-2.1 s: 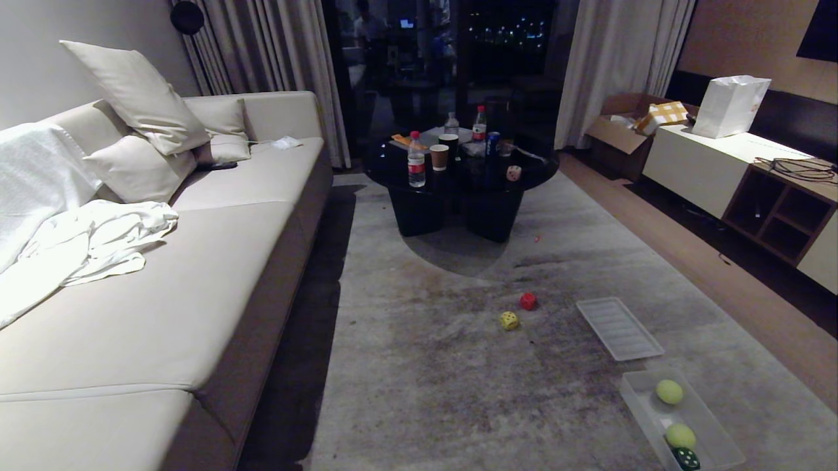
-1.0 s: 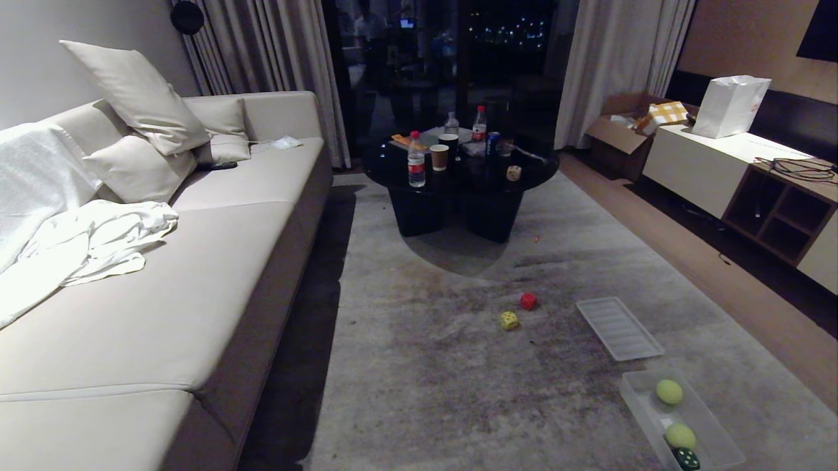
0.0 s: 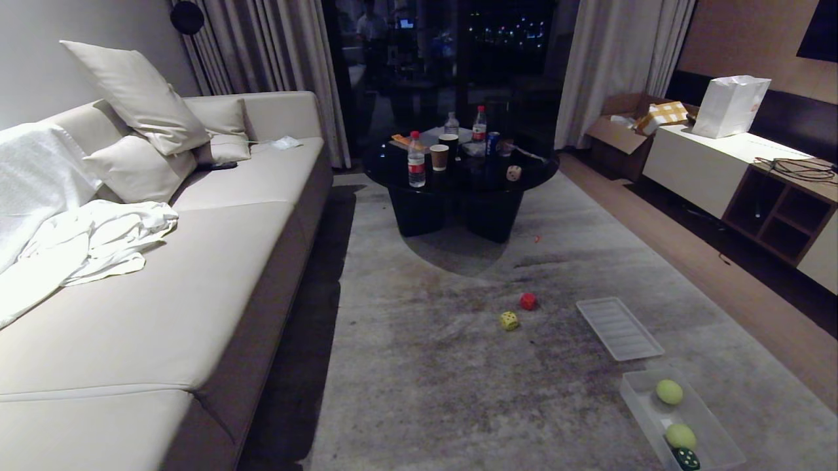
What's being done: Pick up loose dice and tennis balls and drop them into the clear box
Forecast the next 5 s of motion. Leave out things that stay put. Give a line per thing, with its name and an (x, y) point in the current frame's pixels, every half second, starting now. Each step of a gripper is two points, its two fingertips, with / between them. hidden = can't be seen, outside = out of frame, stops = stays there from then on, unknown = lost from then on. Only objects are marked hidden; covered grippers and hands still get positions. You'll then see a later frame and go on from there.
yellow die: (509, 321) (510, 323) (514, 333) (521, 356) (530, 381) (539, 409) (545, 425) (545, 423) (545, 416) (545, 405) (546, 386)

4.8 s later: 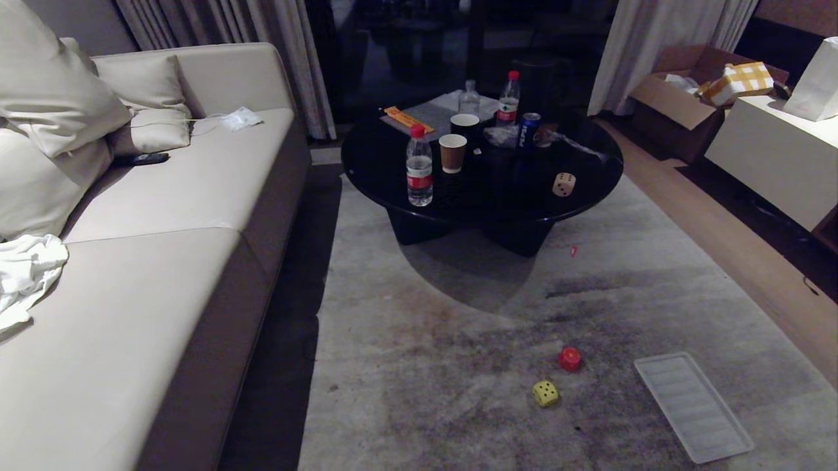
yellow die: (546, 392) (547, 375) (550, 357) (554, 340) (559, 323) (565, 308) (573, 294) (579, 285) stops
robot's right gripper: outside outside outside outside outside outside outside outside outside outside (730, 335)/(732, 335)

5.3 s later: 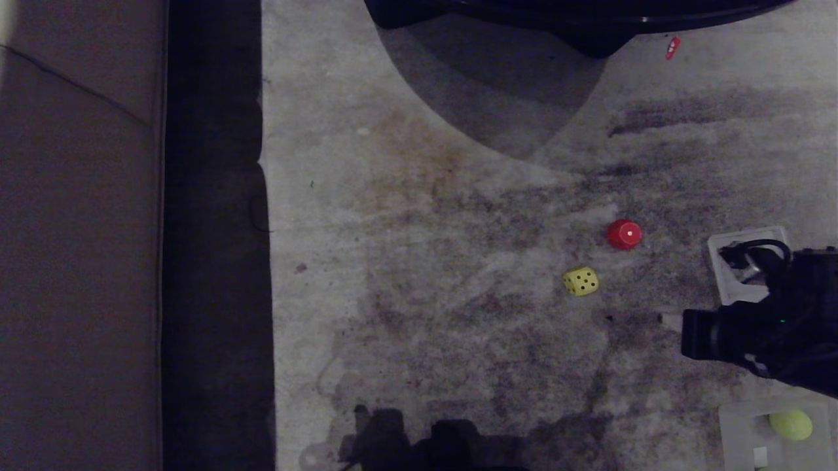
yellow die: (581, 281) (581, 281) (581, 281) (581, 281) (581, 281) (581, 281) (579, 283) (575, 286) (585, 289) (596, 290) (595, 291)
robot's right gripper: (664, 316)/(665, 316) (601, 311)/(618, 310) (598, 320)/(634, 310) (571, 317)/(607, 305) (572, 310)/(607, 292) (564, 305)/(597, 287) (561, 300)/(595, 281) (569, 297)/(586, 286) (588, 306)/(604, 294) (594, 308)/(619, 288) (583, 307)/(613, 283)

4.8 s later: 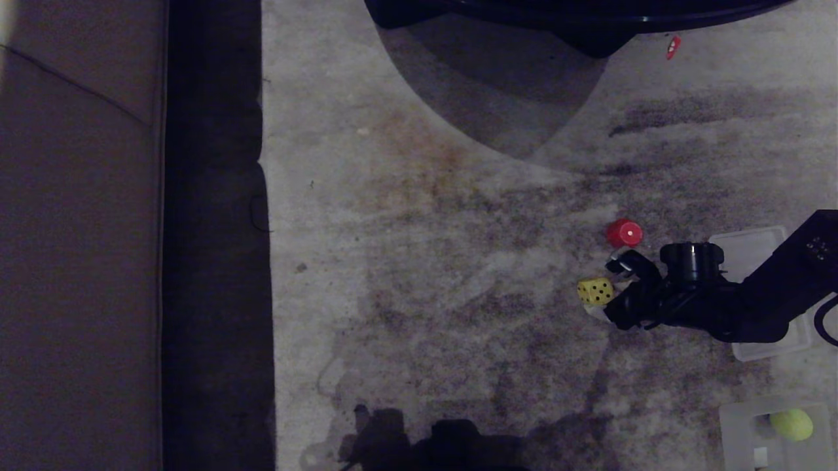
yellow die: (596, 292) (594, 291) (596, 290) (605, 291) (654, 312) (759, 398) hidden hidden hidden hidden hidden
robot's right gripper: (588, 310)/(617, 287) (577, 299)/(609, 275) (579, 296)/(613, 273) (588, 295)/(607, 282) (631, 300)/(656, 292) (732, 389)/(770, 389) outside outside outside stops

